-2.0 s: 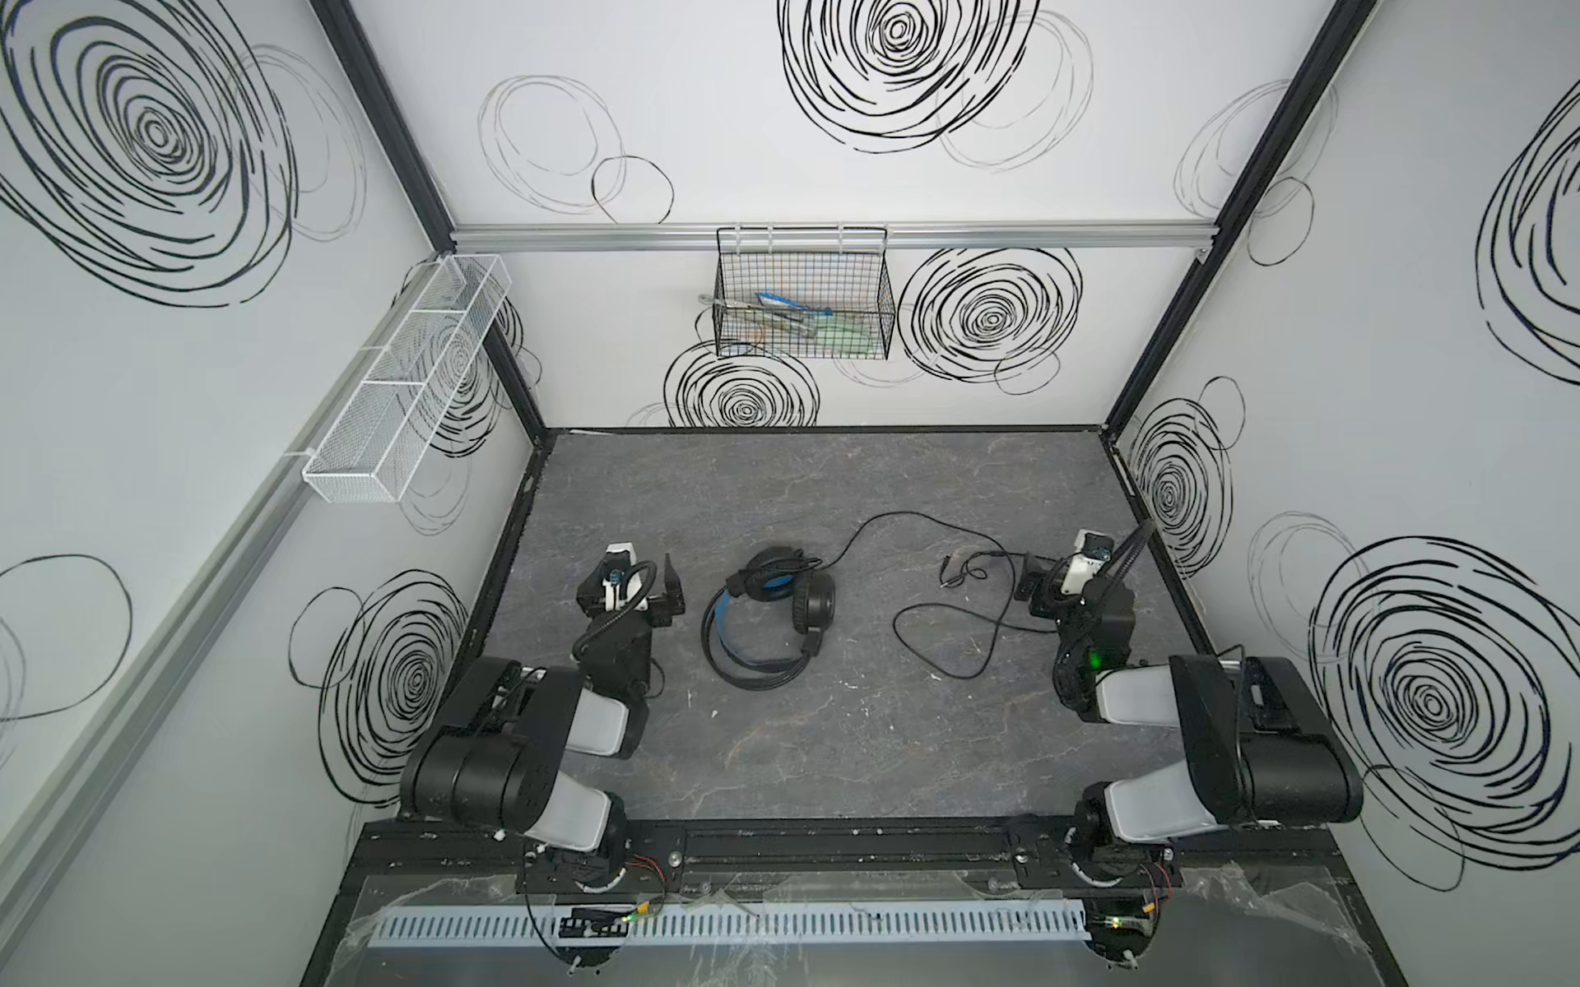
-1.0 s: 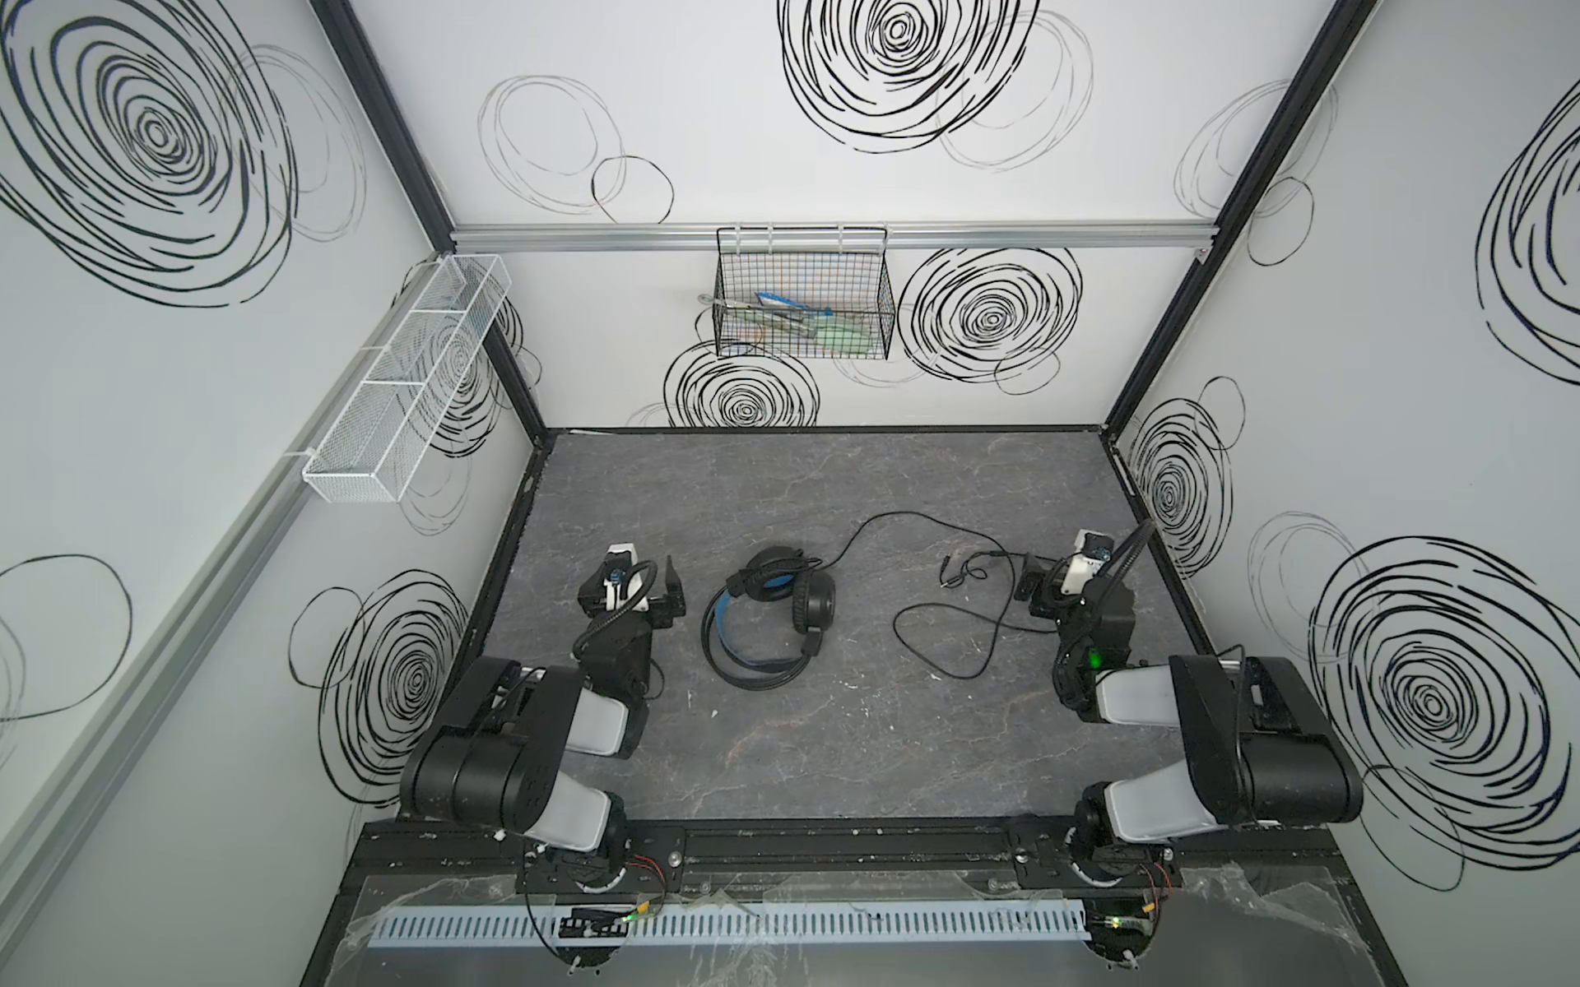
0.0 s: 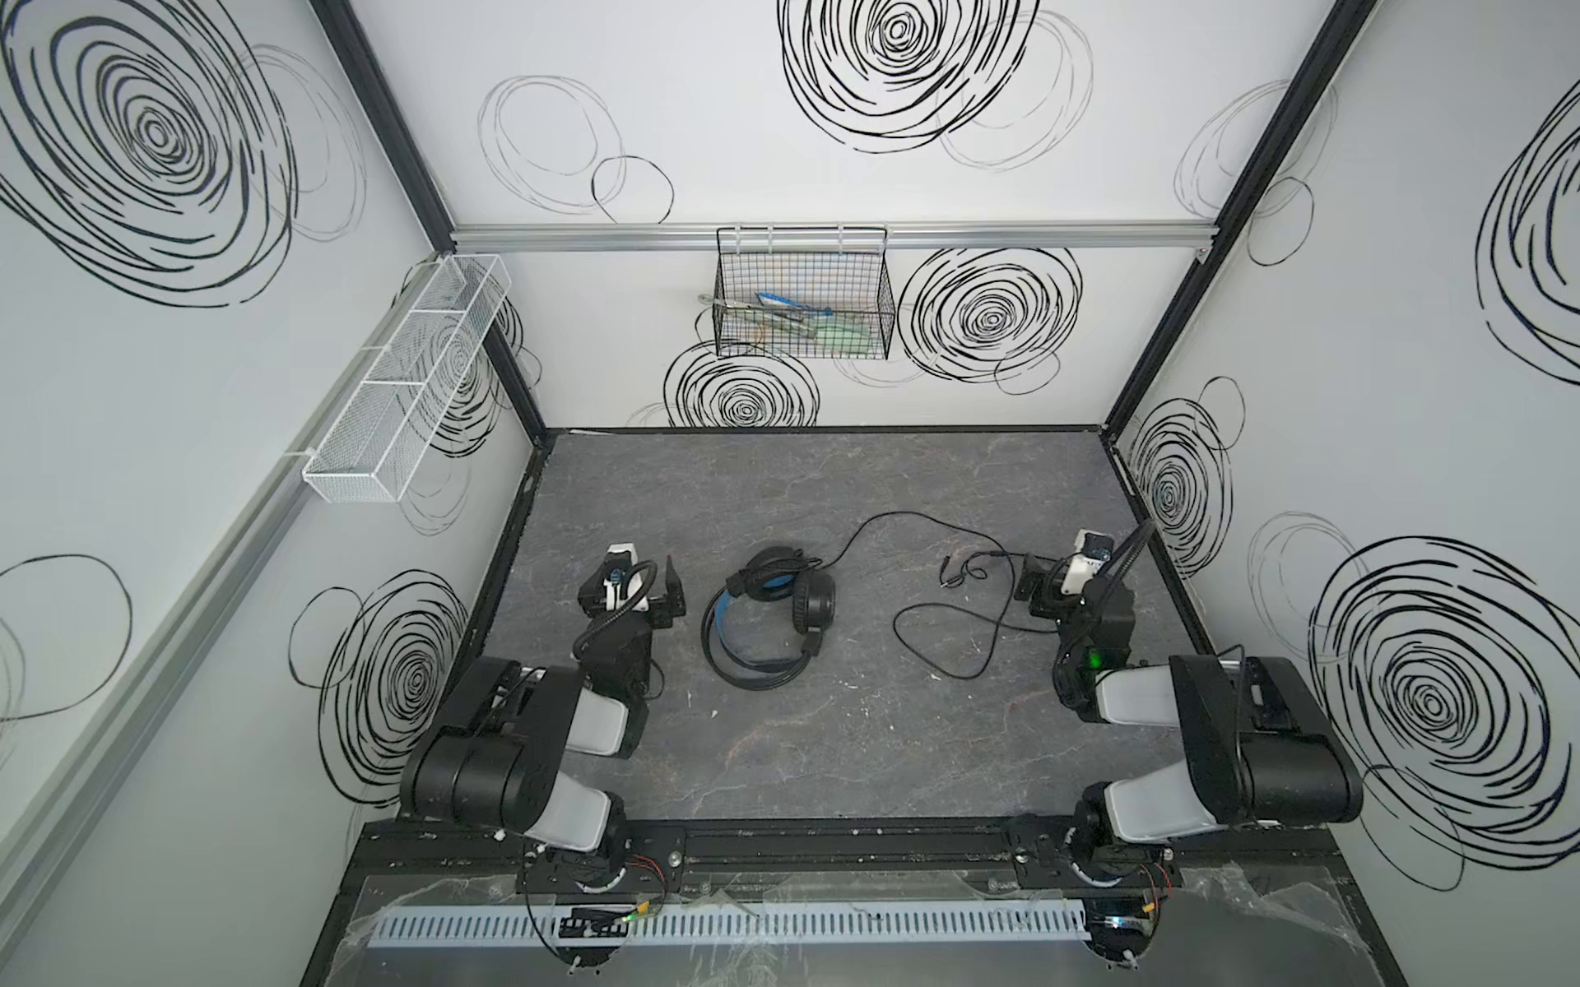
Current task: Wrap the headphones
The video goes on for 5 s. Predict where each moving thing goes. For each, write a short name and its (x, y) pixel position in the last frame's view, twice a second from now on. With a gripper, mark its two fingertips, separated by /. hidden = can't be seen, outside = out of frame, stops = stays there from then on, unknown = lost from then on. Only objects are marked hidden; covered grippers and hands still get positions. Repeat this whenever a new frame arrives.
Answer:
robot's left gripper: (607, 565)/(668, 560) (607, 565)/(668, 560) (607, 565)/(668, 560) (606, 565)/(667, 560) (597, 561)/(659, 553) (639, 541)/(700, 524) (678, 644)/(736, 628) (691, 658)/(747, 636) (715, 667)/(751, 653) (704, 632)/(719, 628) (712, 608)/(748, 609)
robot's right gripper: (1032, 550)/(1083, 572) (1032, 550)/(1083, 572) (1032, 550)/(1083, 572) (1032, 550)/(1083, 572) (1034, 550)/(1086, 572) (1007, 477)/(1060, 497) (883, 564)/(933, 564) (874, 558)/(923, 550) (871, 562)/(920, 553) (892, 557)/(942, 548) (898, 556)/(949, 549)

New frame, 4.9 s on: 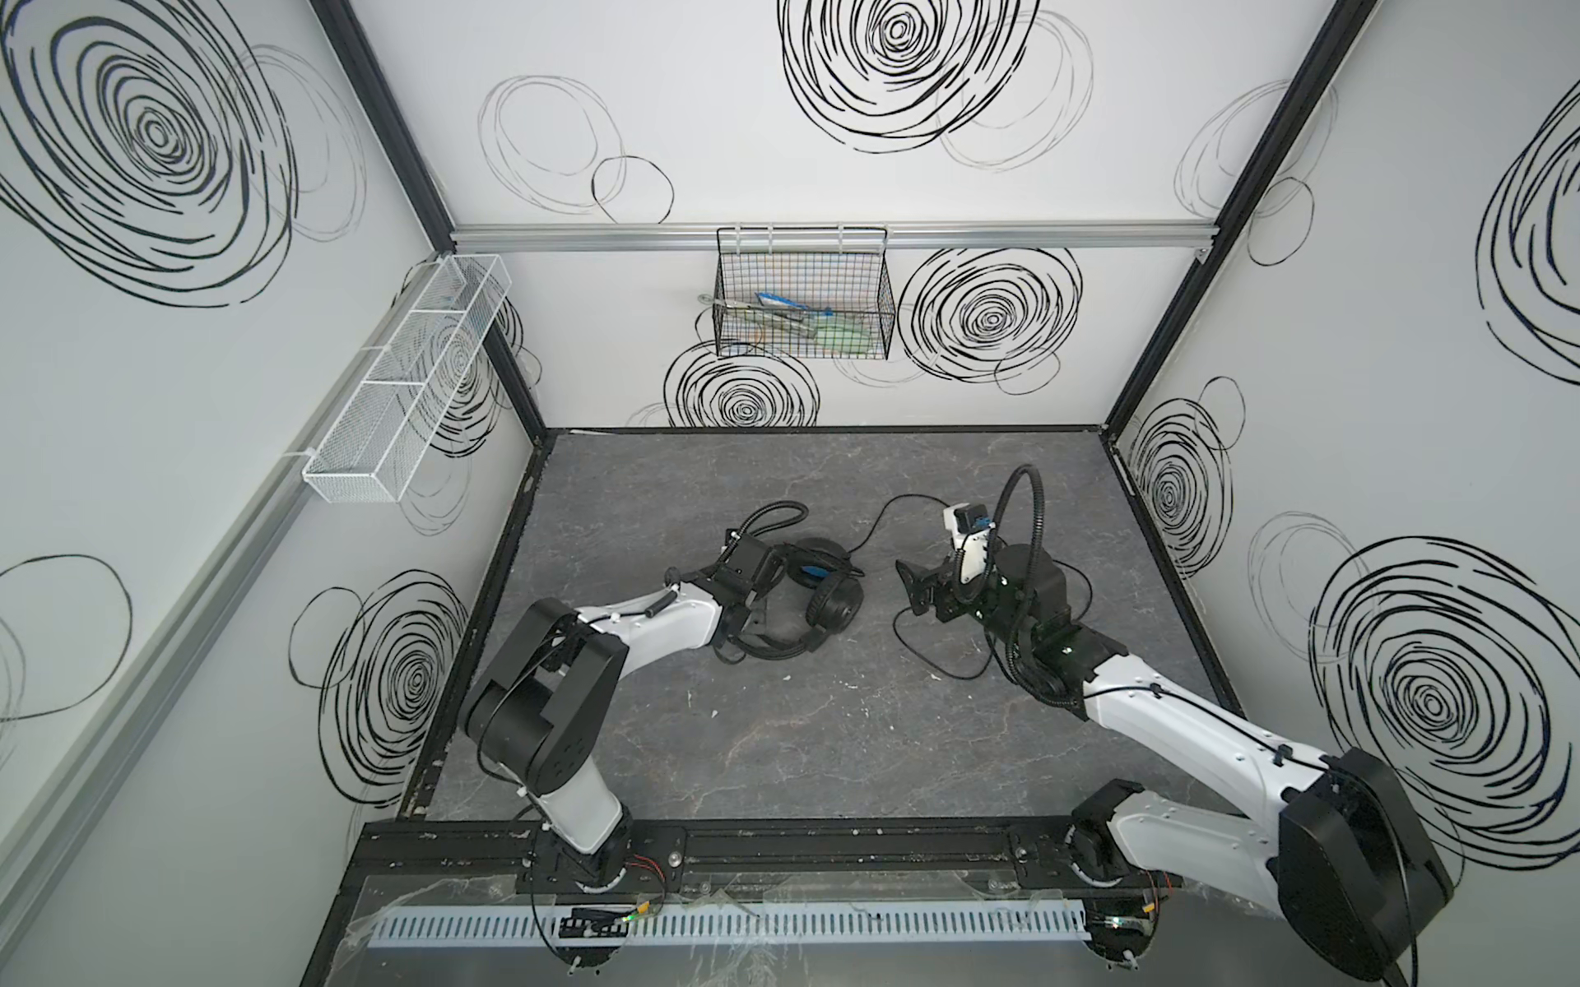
black and blue wired headphones: (793, 597) (790, 597) (789, 598) (787, 600) (766, 572) (755, 550) (775, 538) (786, 541) (780, 516) (765, 491) (775, 469)
robot's left gripper: (718, 607)/(745, 608) (706, 629)/(752, 621) (727, 622)/(744, 618) (712, 604)/(716, 603) (715, 522)/(719, 524) (716, 511)/(719, 514) (699, 464)/(704, 466) (707, 483)/(712, 486) (683, 462)/(688, 464) (664, 440)/(670, 441) (668, 413)/(674, 414)
robot's right gripper: (898, 557)/(949, 549) (899, 555)/(950, 548) (900, 556)/(951, 548) (900, 557)/(951, 549) (903, 563)/(948, 547) (898, 585)/(935, 559) (880, 616)/(904, 572) (860, 647)/(877, 596) (849, 638)/(862, 606) (848, 628)/(860, 607) (837, 611)/(856, 584)

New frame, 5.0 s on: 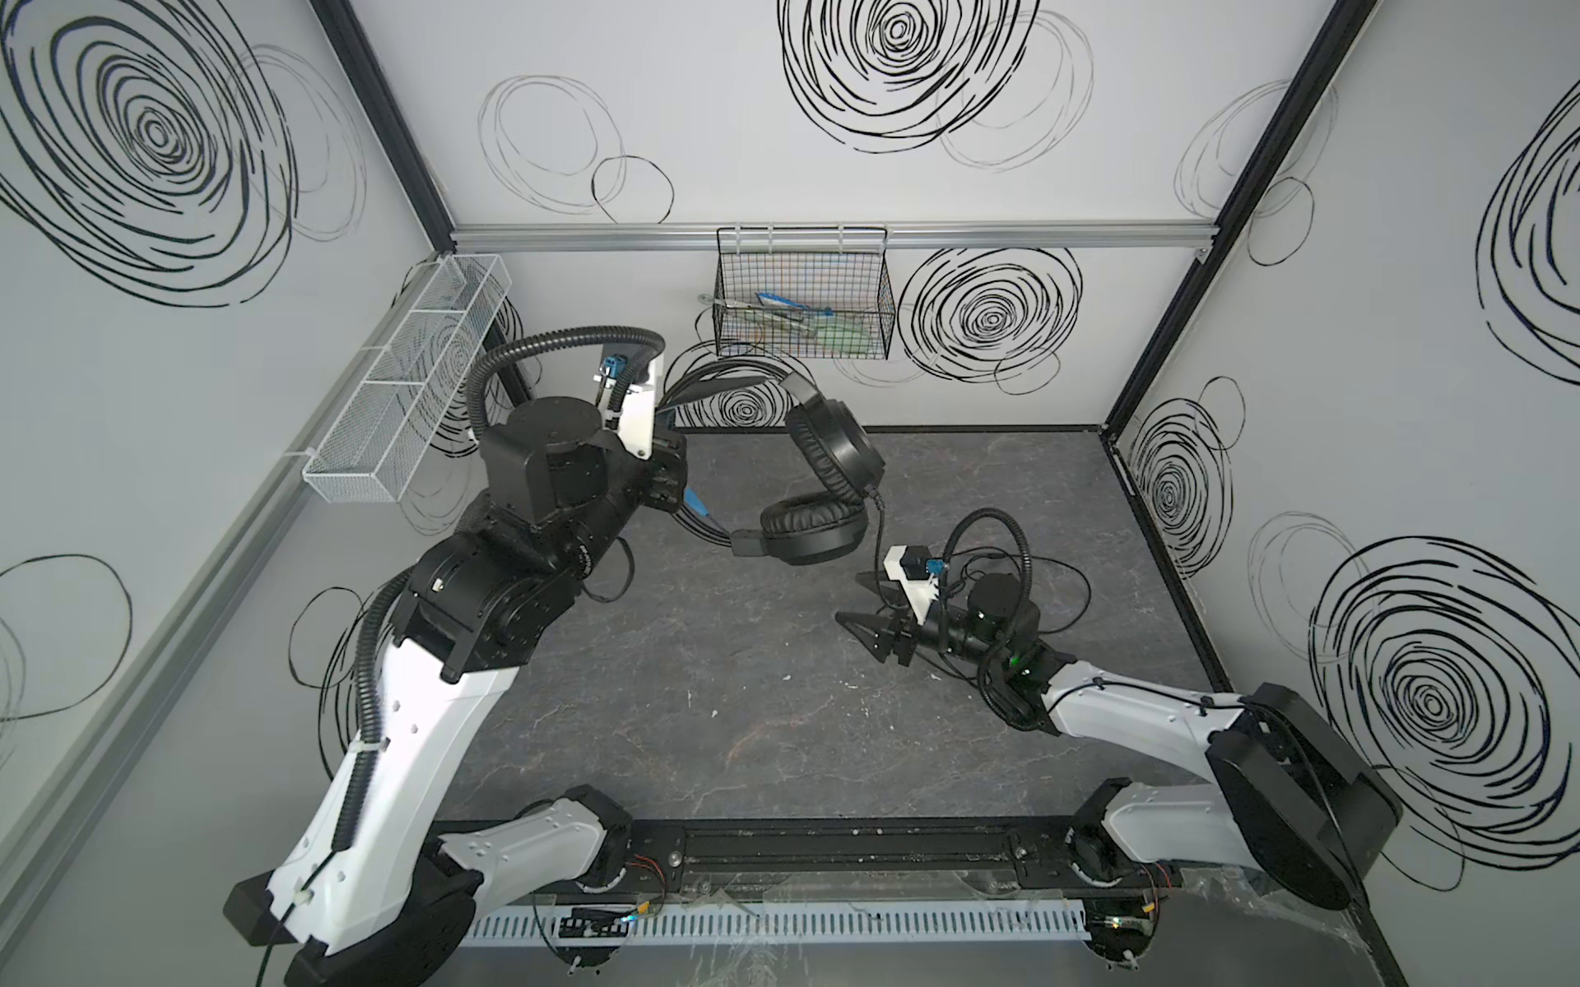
black and blue wired headphones: (775, 469) (758, 447) (750, 436) (738, 448) (735, 518) (776, 594) (804, 638) (827, 665) (838, 670) (844, 666) (852, 654)
robot's left gripper: (668, 413)/(674, 414) (643, 403)/(649, 404) (634, 395)/(640, 396) (617, 403)/(623, 404) (631, 483)/(636, 484) (715, 542)/(719, 544) (742, 558)/(746, 562) (769, 572)/(772, 576) (777, 572)/(781, 575) stops
robot's right gripper: (837, 611)/(856, 584) (847, 597)/(863, 580) (864, 583)/(878, 575) (899, 556)/(901, 556) (959, 515)/(962, 515) (846, 548)/(848, 546) (844, 484)/(846, 482) (851, 470)/(853, 468) (856, 471)/(858, 470) stops

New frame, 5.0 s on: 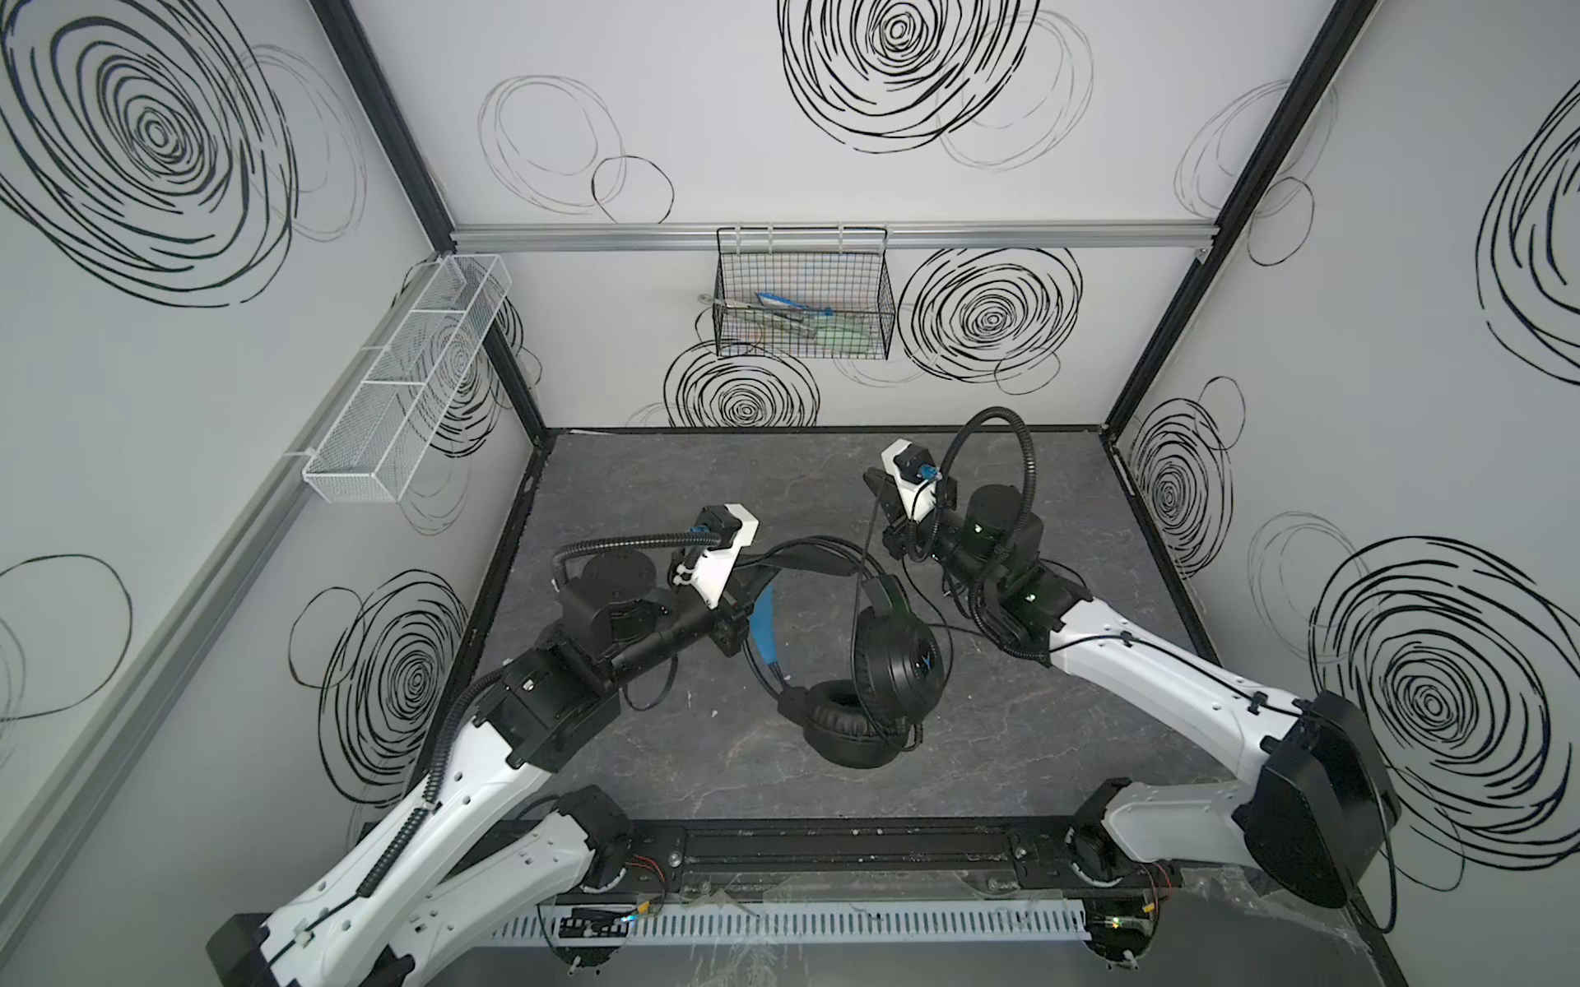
black and blue wired headphones: (852, 654) (854, 627) (857, 609) (857, 568) (847, 513) (848, 492) (845, 475) (833, 472) (828, 467) (824, 462) (816, 456)
robot's left gripper: (778, 560)/(782, 564) (774, 541)/(778, 544) (776, 523)/(780, 526) (763, 493)/(767, 495) (743, 465)/(747, 466) (749, 450)/(753, 451) (742, 443)/(747, 443) (725, 447)/(730, 447) stops
robot's right gripper: (868, 474)/(870, 473) (860, 497)/(864, 494) (844, 523)/(855, 510) (839, 532)/(854, 513) (840, 544)/(853, 527) (828, 562)/(843, 546) (822, 573)/(839, 553) (834, 604)/(856, 574) (837, 584)/(864, 563) (841, 581)/(864, 565) (847, 585)/(852, 581)

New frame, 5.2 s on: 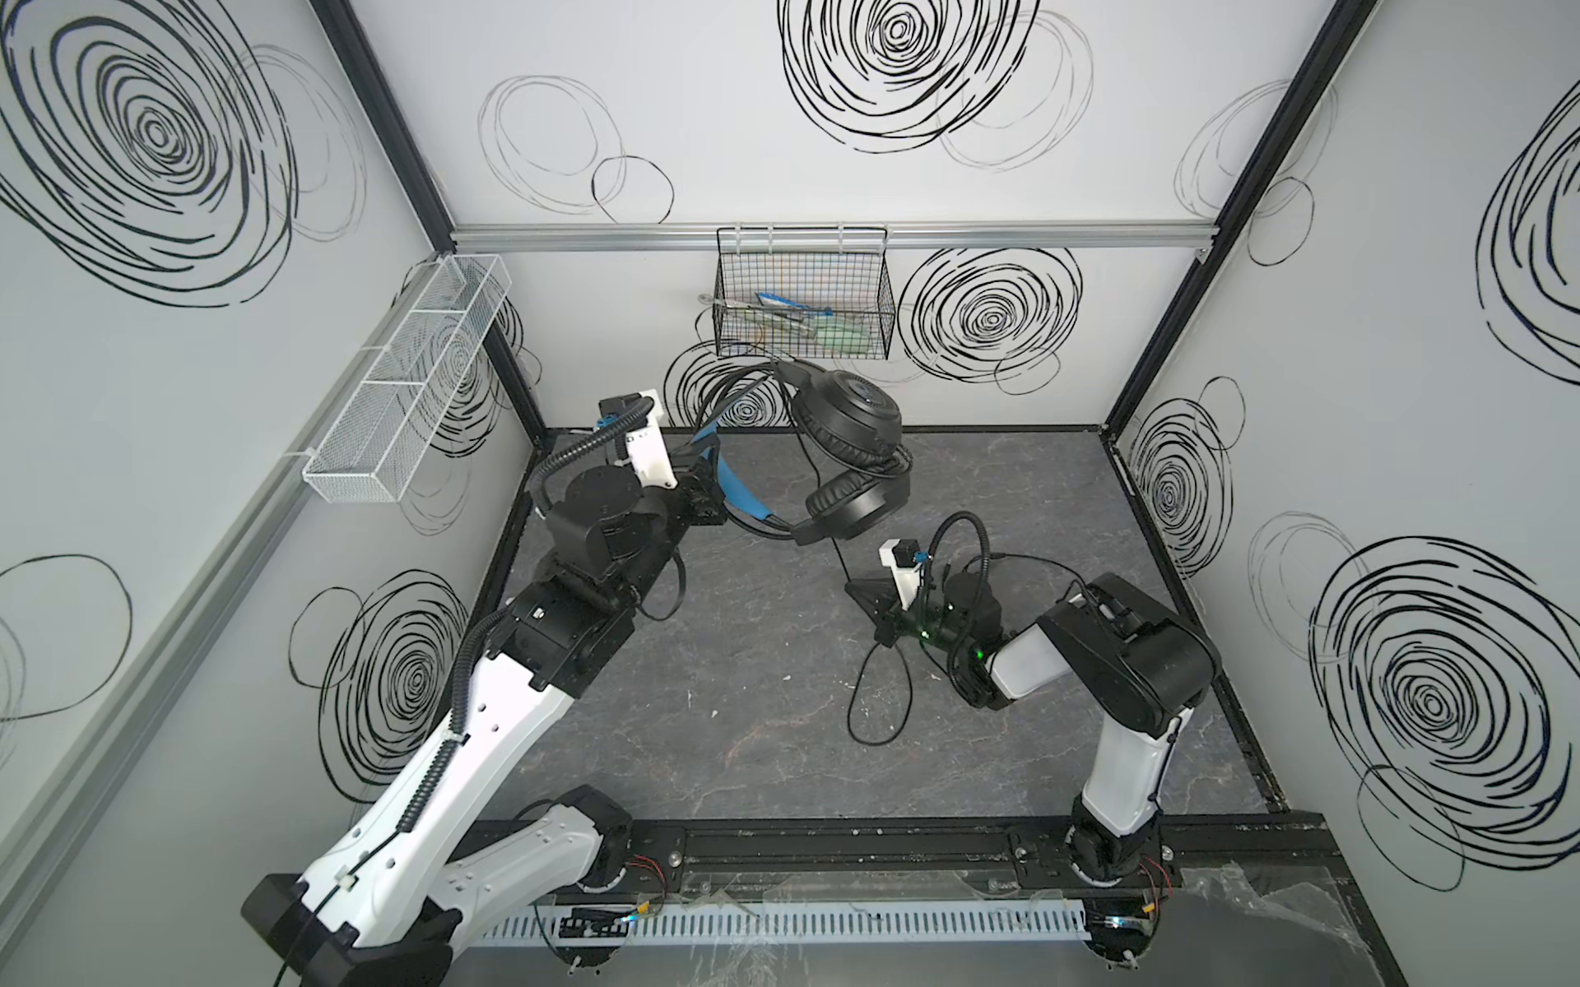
black and blue wired headphones: (812, 452) (788, 439) (767, 431) (753, 439) (758, 463) (760, 469) (771, 467) (774, 469) (769, 487) (774, 501) (782, 522)
robot's left gripper: (711, 438)/(716, 438) (693, 432)/(697, 431) (661, 423)/(665, 422) (648, 430)/(653, 429) (651, 450)/(655, 449) (661, 454)/(666, 453) (673, 463)/(677, 462) (676, 463)/(680, 462) (666, 472)/(671, 472) (681, 471)/(685, 472) (698, 482)/(702, 483)
robot's right gripper: (846, 587)/(847, 586) (834, 607)/(835, 606) (811, 645)/(812, 644) (800, 705)/(801, 704) (817, 699)/(818, 697) (805, 731)/(805, 729) (792, 743)/(793, 741) (765, 758)/(766, 756) (779, 742)/(780, 739) (785, 674)/(786, 672) (821, 576)/(822, 574)

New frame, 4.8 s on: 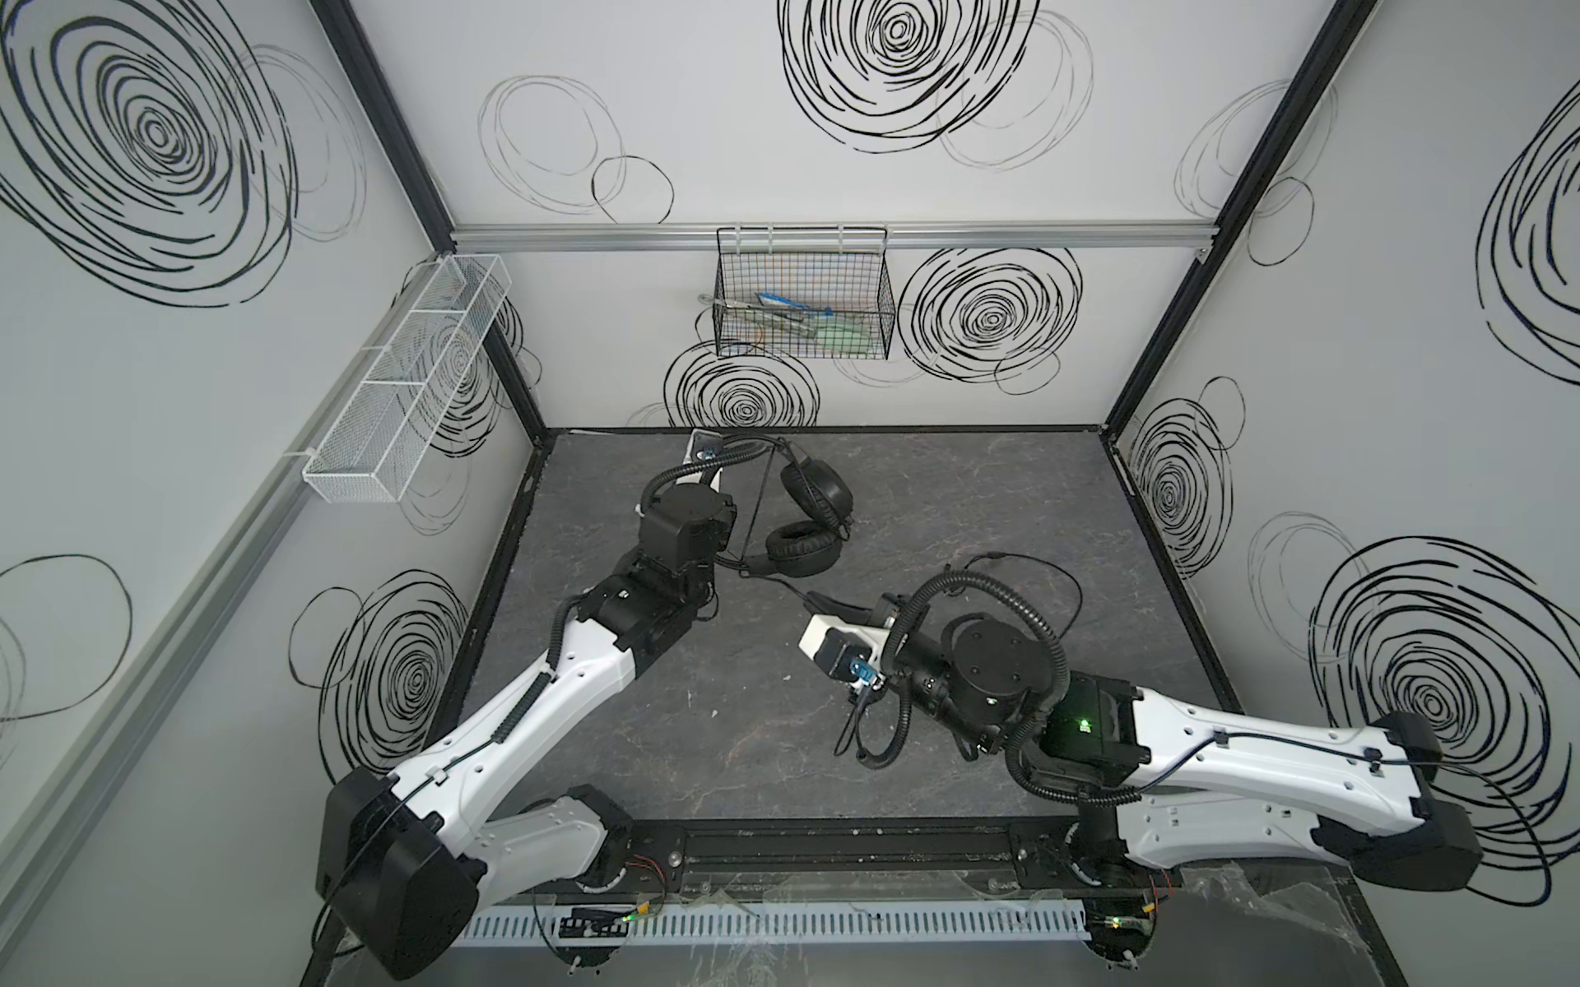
black and blue wired headphones: (778, 508) (787, 543) (793, 584) (795, 614) (801, 625) (805, 628) (810, 634) (816, 636) (819, 630) (832, 625) (834, 601)
robot's left gripper: (688, 475)/(692, 476) (703, 496)/(707, 497) (706, 524)/(710, 526) (713, 547)/(717, 550) (718, 551)/(722, 554) (719, 555)/(723, 558) (724, 558)/(728, 561) (728, 551)/(733, 554) (742, 542)/(747, 545) (747, 535)/(752, 538) (728, 514)/(733, 517)
robot's right gripper: (806, 602)/(807, 600) (835, 554)/(837, 552) (848, 541)/(850, 539) (862, 550)/(864, 548) (871, 533)/(872, 531) (867, 531)/(868, 530) (866, 542)/(868, 539) (858, 558)/(864, 551) (861, 569)/(869, 560) stops

